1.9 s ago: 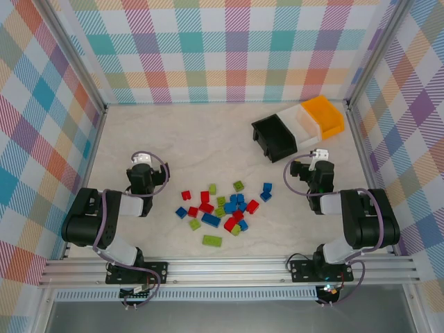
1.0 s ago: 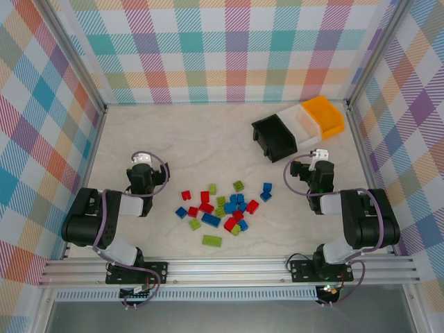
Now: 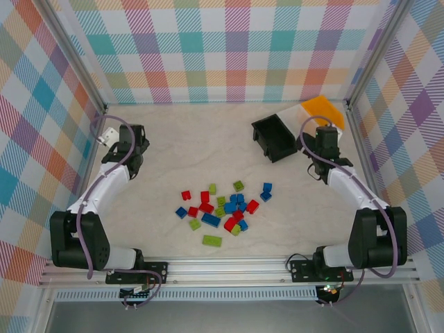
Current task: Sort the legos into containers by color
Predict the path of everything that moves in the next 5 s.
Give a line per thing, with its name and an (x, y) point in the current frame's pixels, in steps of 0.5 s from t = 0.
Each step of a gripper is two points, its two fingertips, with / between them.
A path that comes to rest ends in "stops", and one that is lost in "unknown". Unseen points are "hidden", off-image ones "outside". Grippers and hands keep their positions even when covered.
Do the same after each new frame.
black bin: (275, 138) (275, 138) (271, 139) (234, 145) (234, 145) (234, 145) (233, 145) (222, 145) (206, 145) stops
white bin: (299, 127) (299, 127) (296, 128) (264, 140) (263, 140) (263, 140) (262, 141) (252, 142) (236, 144) stops
orange bin: (323, 117) (323, 117) (321, 119) (292, 135) (292, 135) (292, 136) (291, 136) (282, 139) (267, 143) stops
robot's left gripper: (118, 159)/(134, 140) (152, 160)/(172, 144) (161, 169)/(180, 154) (141, 170)/(160, 152) (144, 175)/(163, 158) (155, 175)/(175, 160) (155, 174)/(175, 159) (156, 175)/(176, 160) (157, 174)/(178, 159) (163, 174)/(185, 161) (162, 178)/(184, 165)
robot's right gripper: (303, 140)/(324, 151) (255, 128)/(277, 132) (240, 139)/(261, 142) (191, 136)/(212, 142) (199, 126)/(220, 133) (288, 118)/(309, 129) (291, 118)/(309, 129) (267, 128)/(288, 135) (264, 133)/(286, 139) (259, 177)/(277, 180) (260, 186)/(273, 188)

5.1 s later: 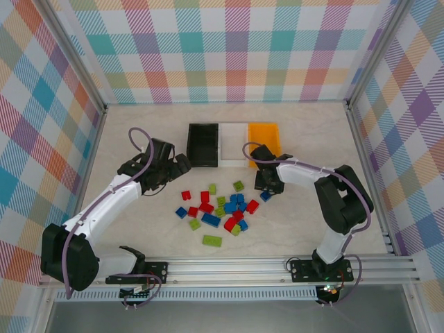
small red lego brick: (186, 196) (186, 196) (186, 196) (186, 196) (186, 196) hidden hidden hidden hidden hidden (208, 156)
robot's left gripper: (162, 178)/(184, 165) (162, 178)/(184, 166) (159, 191)/(180, 178) (164, 197)/(183, 187) (175, 198)/(189, 193) (179, 197)/(185, 195) (192, 144)/(198, 141) (191, 147)/(206, 142) (188, 157)/(213, 149) (173, 181)/(198, 173) (171, 181)/(195, 173)
robot's right gripper: (261, 186)/(272, 188) (262, 173)/(270, 175) (263, 135)/(271, 137) (257, 131)/(272, 134) (261, 142)/(276, 145) (263, 142)/(277, 146) (265, 152)/(280, 156) (267, 167)/(284, 171) (262, 187)/(278, 189) (259, 196)/(275, 196) (263, 193)/(272, 194)

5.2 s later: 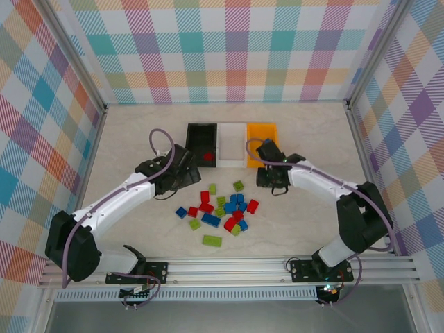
small blue lego brick: (181, 212) (181, 212) (181, 212) (183, 209) (195, 190) (206, 171) (216, 156) hidden hidden (266, 155) (266, 155)
robot's left gripper: (167, 183)/(192, 174) (157, 193)/(182, 182) (156, 201)/(180, 190) (170, 212)/(186, 204) (171, 216)/(181, 211) (174, 210)/(181, 206) (225, 145)/(232, 143) (251, 138)/(258, 137) (255, 140)/(272, 137) (240, 143)/(264, 138) (178, 184)/(202, 177)
robot's right gripper: (263, 181)/(272, 181) (261, 140)/(270, 142) (254, 137)/(271, 139) (253, 159)/(270, 161) (255, 155)/(271, 157) (259, 156)/(275, 158) (278, 168)/(295, 174) (280, 171)/(296, 176) (280, 171)/(297, 177) (272, 175)/(290, 180) (250, 199)/(267, 200)

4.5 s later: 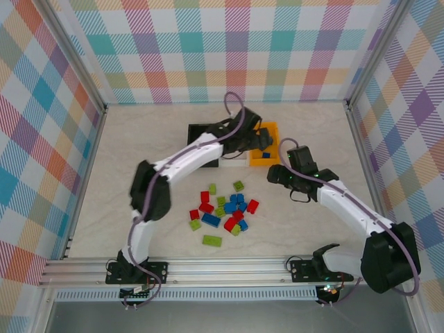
red lego brick: (253, 206) (253, 206) (253, 206) hidden hidden hidden hidden (200, 150) stops
robot's left gripper: (240, 143)/(263, 138) (177, 185)/(201, 178) (164, 192)/(188, 183) (163, 192)/(188, 183) (162, 192)/(187, 182) (160, 194)/(184, 184) (154, 200)/(179, 190) (161, 208)/(186, 200) (179, 205)/(200, 201) (194, 197)/(211, 197) (197, 198)/(209, 198)
robot's right gripper: (272, 175)/(290, 180) (250, 200)/(267, 200) (251, 202)/(267, 202) (260, 198)/(279, 200) (261, 204)/(275, 206) (260, 193)/(268, 193) (206, 144)/(213, 143) (195, 139)/(209, 137) (218, 153)/(233, 151) (232, 159)/(246, 159) (236, 157)/(250, 157)

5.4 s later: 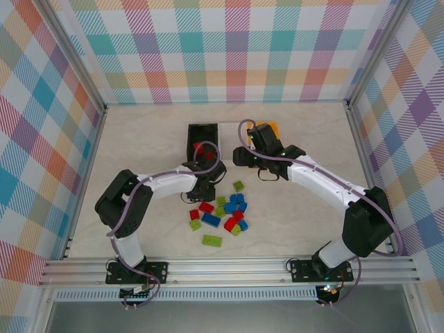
small green lego brick: hidden (212, 188) (212, 188) hidden hidden hidden hidden hidden (228, 149) hidden hidden
robot's left gripper: (198, 196)/(205, 196) (191, 156)/(199, 154) (196, 145)/(207, 144) (190, 144)/(215, 139) (161, 190)/(186, 182) (145, 202)/(170, 191) (145, 202)/(170, 192) (148, 203)/(173, 194) (153, 207)/(179, 200) (176, 212)/(197, 210) (186, 216)/(201, 216)
robot's right gripper: (237, 156)/(251, 156) (242, 158)/(256, 158) (245, 164)/(261, 164) (244, 174)/(261, 174) (224, 197)/(239, 193) (205, 190)/(218, 187) (210, 189)/(217, 187) (220, 157)/(226, 157) (223, 142)/(233, 142) (227, 145)/(241, 145) (234, 159)/(247, 159)

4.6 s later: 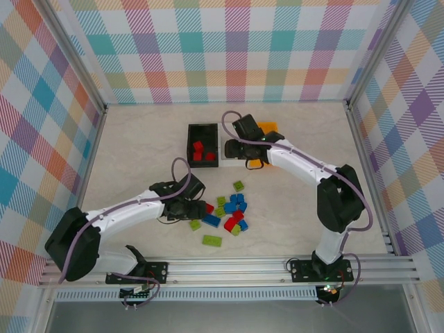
small green lego brick: (238, 186) (238, 186) (238, 186) (238, 186) (238, 186) (238, 186) (238, 186) (238, 186) hidden hidden (234, 154)
robot's left gripper: (180, 214)/(201, 213) (186, 216)/(200, 216) (186, 214)/(193, 214) (198, 151)/(205, 150) (199, 141)/(206, 139) (193, 146)/(216, 140) (177, 181)/(202, 174) (169, 194)/(193, 186) (169, 195)/(193, 187) (169, 201)/(193, 194) (180, 210)/(204, 209)
robot's right gripper: (230, 150)/(244, 150) (233, 158)/(247, 158) (234, 159)/(248, 159) (241, 165)/(255, 166) (244, 169)/(258, 170) (238, 178)/(254, 178) (230, 183)/(244, 181) (233, 186)/(241, 184) (225, 144)/(232, 144) (224, 141)/(239, 140) (233, 157)/(248, 157)

